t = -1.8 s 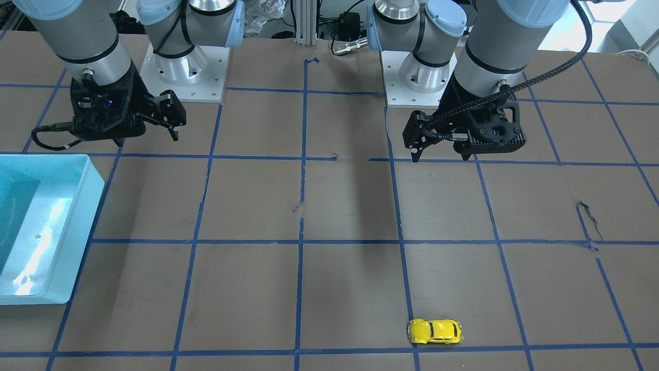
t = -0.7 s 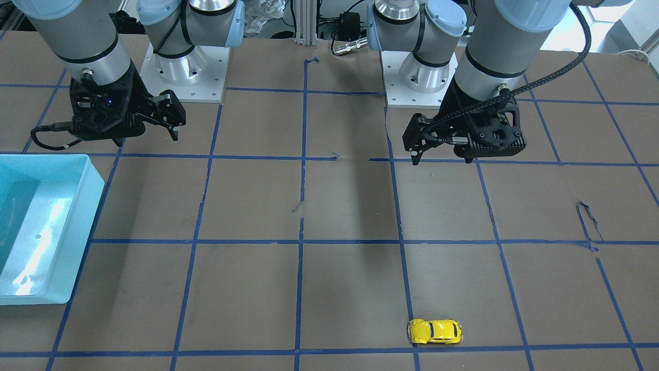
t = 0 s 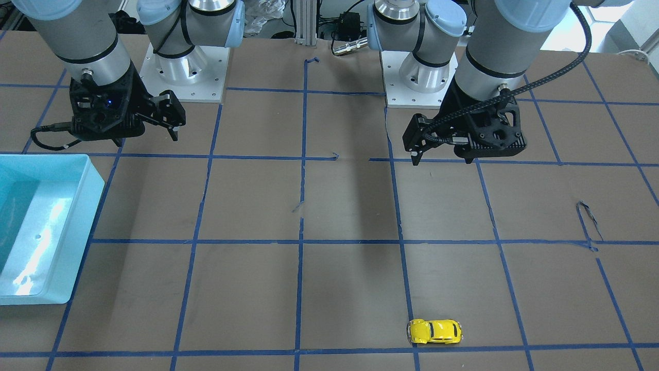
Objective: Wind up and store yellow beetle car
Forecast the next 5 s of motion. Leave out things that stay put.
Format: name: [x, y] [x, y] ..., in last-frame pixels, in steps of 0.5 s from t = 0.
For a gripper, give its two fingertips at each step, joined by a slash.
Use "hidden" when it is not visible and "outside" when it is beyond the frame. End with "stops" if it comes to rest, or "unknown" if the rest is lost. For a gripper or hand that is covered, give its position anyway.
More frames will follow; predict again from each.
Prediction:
robot's left gripper: [463, 160]/[415, 162] [463, 161]/[416, 163] [463, 160]/[415, 161] [463, 174]/[415, 168] [459, 253]/[418, 226] [445, 311]/[425, 269] [437, 338]/[432, 294] [435, 348]/[432, 303] [444, 352]/[440, 309] [445, 352]/[440, 312] [443, 350]/[438, 314]

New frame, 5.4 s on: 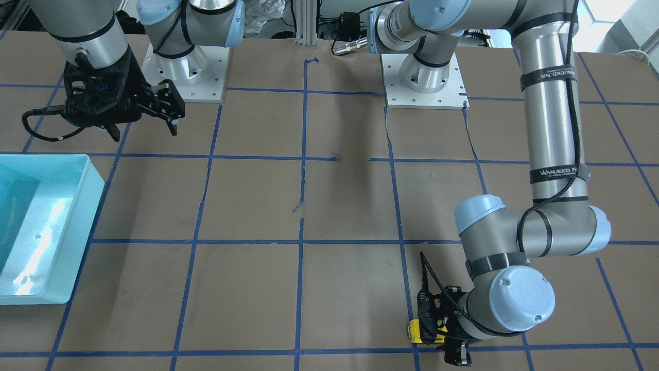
yellow beetle toy car: [435, 332] [439, 332] [444, 332] [453, 332] [467, 332] [481, 332] [466, 331] [443, 330] [375, 328] [270, 324] [170, 320]
robot's left gripper: [441, 343]/[438, 320] [440, 340]/[438, 321] [443, 341]/[440, 322] [459, 341]/[456, 322] [477, 341]/[474, 322] [488, 341]/[485, 322] [489, 341]/[486, 322] [491, 348]/[485, 315] [492, 351]/[486, 312] [495, 351]/[486, 311] [506, 322]/[481, 281]
robot's right gripper: [175, 134]/[124, 140] [175, 134]/[124, 140] [175, 135]/[124, 140] [175, 135]/[124, 140] [176, 133]/[126, 137] [177, 122]/[126, 126] [182, 120]/[132, 124] [182, 125]/[133, 129] stops

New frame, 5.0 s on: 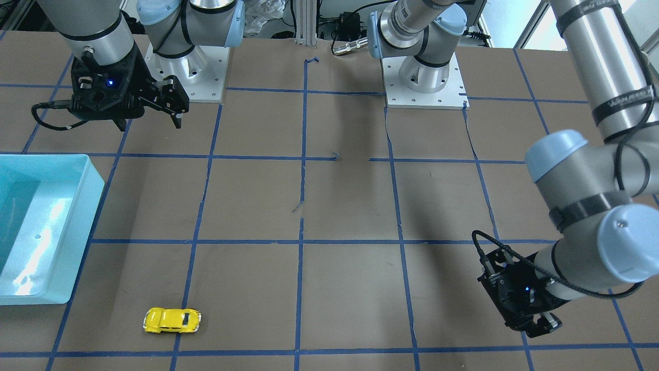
yellow beetle toy car: [172, 321] [147, 320] [142, 319] [141, 319] [141, 319] [141, 319] [141, 319] [132, 303] [118, 279] [99, 255] [60, 235]
robot's left gripper: [504, 326]/[481, 285] [521, 258]/[470, 228] [486, 181]/[432, 174] [469, 141]/[420, 140] [471, 140]/[423, 140] [474, 142]/[425, 142] stops
robot's right gripper: [179, 127]/[130, 130] [172, 132]/[122, 134] [169, 184]/[119, 196] [157, 231]/[120, 264] [156, 272]/[135, 311] [152, 297]/[135, 338] [157, 301]/[141, 341] [148, 304]/[139, 324] [140, 284]/[130, 305] [80, 223]/[67, 245] [26, 189]/[13, 209]

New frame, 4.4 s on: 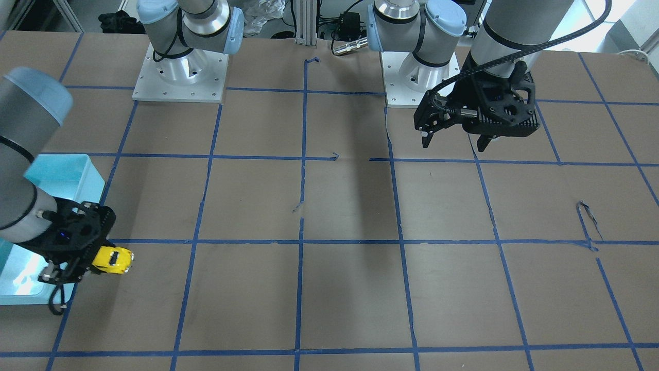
yellow beetle toy car: [106, 259] [67, 239] [28, 219] [23, 221] [27, 229] [31, 236] [33, 238] stops
robot's right gripper: [96, 233]/[83, 255] [28, 191]/[14, 212] [25, 201]/[15, 221] [25, 217]/[18, 237] [30, 223]/[24, 242] [36, 218]/[21, 251] [26, 174]/outside [35, 149]/outside [88, 155]/[34, 159] [157, 145]/[105, 143] [172, 133]/[122, 129]

